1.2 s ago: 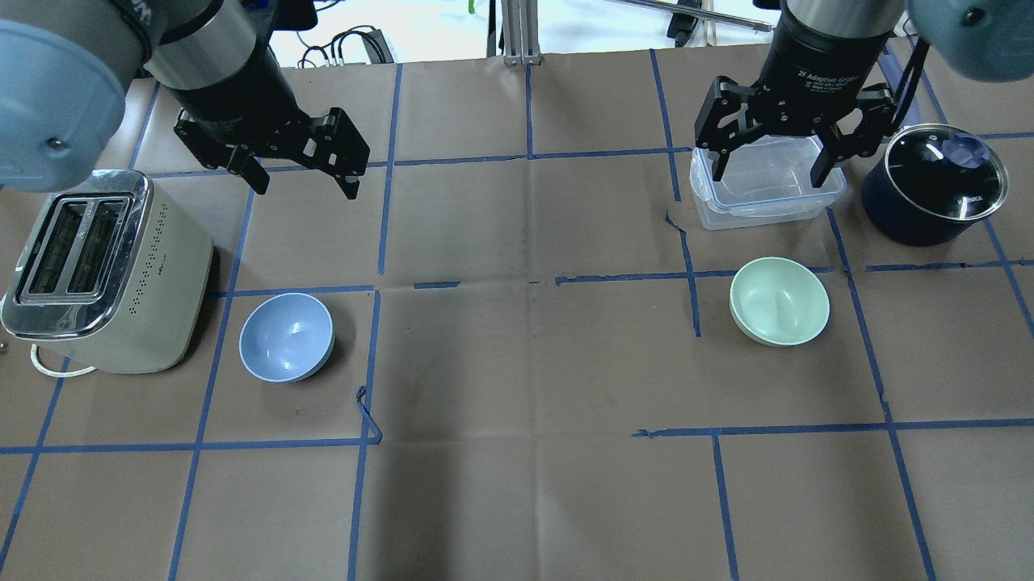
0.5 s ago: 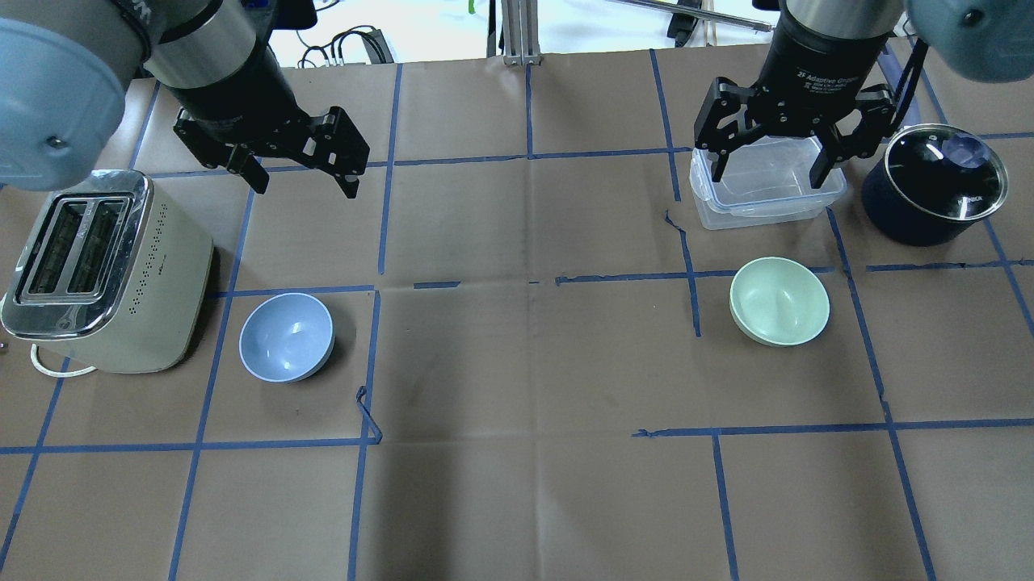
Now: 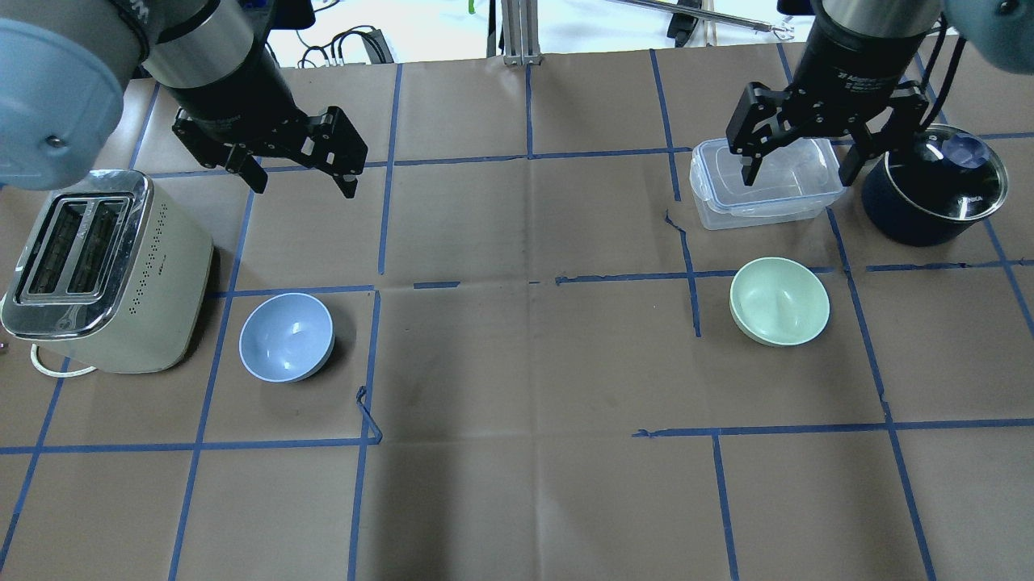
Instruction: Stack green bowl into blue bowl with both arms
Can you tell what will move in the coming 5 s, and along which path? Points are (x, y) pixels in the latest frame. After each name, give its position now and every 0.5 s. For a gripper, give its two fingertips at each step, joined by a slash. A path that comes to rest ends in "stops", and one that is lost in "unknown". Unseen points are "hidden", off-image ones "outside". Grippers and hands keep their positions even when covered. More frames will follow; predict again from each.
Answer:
blue bowl: (286, 337) (286, 337) (286, 337) (286, 337) (287, 336) (325, 298) hidden hidden hidden (532, 271) (532, 271)
green bowl: (779, 302) (779, 302) (779, 302) (779, 302) (779, 302) (779, 302) (786, 296) (796, 288) (813, 263) (833, 227) (790, 220)
robot's left gripper: (267, 187)/(350, 190) (265, 241)/(340, 241) (286, 309)/(348, 306) (312, 333)/(360, 333) (332, 336)/(338, 336) (359, 306)/(361, 306) (485, 249)/(488, 249) (558, 257)/(561, 258) (563, 277)/(568, 278) (541, 257)/(587, 268) (442, 216)/(514, 223)
robot's right gripper: (754, 181)/(842, 182) (869, 219)/(953, 218) (882, 256)/(961, 255) (840, 275)/(911, 279) (803, 302)/(865, 304) (796, 318)/(857, 319) (815, 319)/(838, 319) (833, 303)/(837, 303) (873, 250)/(877, 250) (888, 220)/(893, 220) (866, 222)/(870, 222)

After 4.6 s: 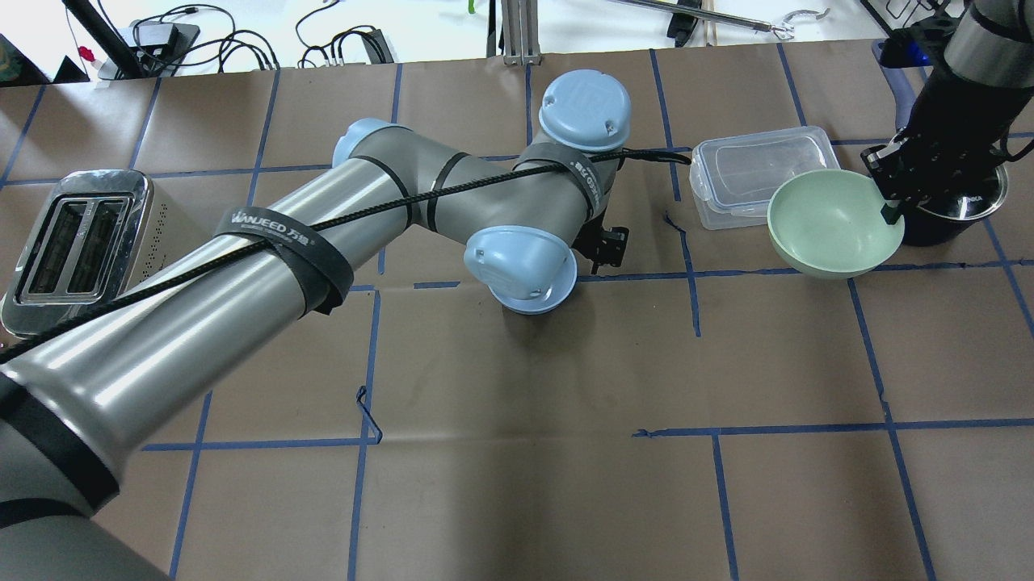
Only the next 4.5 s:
green bowl: (835, 223) (783, 219) (657, 211) (584, 222) (532, 237) (532, 254) (532, 263) stops
robot's left gripper: (532, 252)/(585, 263) (424, 214)/(499, 219) (291, 208)/(373, 211) (270, 207)/(351, 211) stops
robot's right gripper: (887, 220)/(892, 219) (856, 222)/(860, 222) (707, 215)/(710, 216) (594, 224)/(597, 225) (578, 245)/(581, 245) (576, 259)/(579, 260) (570, 262)/(584, 265) (557, 229)/(615, 240) (617, 207)/(693, 212) (706, 204)/(795, 207)

